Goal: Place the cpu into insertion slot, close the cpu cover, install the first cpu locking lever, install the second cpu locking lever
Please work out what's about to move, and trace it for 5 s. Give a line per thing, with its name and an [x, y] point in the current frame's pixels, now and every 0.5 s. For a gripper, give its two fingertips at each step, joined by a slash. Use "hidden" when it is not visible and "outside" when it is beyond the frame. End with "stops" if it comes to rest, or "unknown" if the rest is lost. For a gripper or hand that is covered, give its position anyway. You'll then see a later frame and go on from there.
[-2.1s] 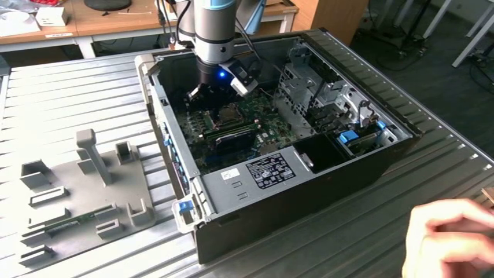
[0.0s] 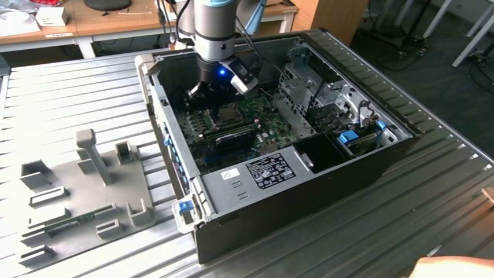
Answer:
metal CPU locking lever: [228, 122] [228, 121] [228, 120] [228, 119] [229, 118] [230, 117] [231, 116] stops
gripper: [215, 115]/[215, 115] [215, 113]/[215, 113] [215, 111]/[215, 111] [215, 111]/[215, 111] [216, 110]/[216, 111] [217, 110]/[217, 110] [220, 109]/[220, 109] [223, 108]/[223, 108] [226, 108]/[226, 108] stops

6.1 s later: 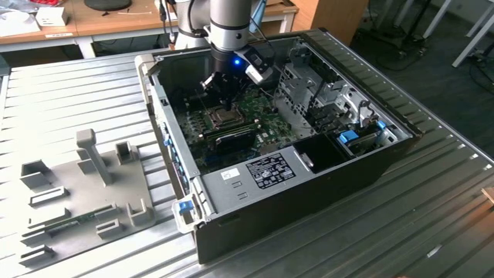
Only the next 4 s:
gripper: [227, 107]/[227, 107] [227, 107]/[227, 107] [224, 108]/[224, 108] [224, 107]/[224, 107] [224, 104]/[224, 104] [224, 103]/[224, 103] [221, 104]/[221, 104] [214, 106]/[214, 106] [208, 108]/[208, 108]

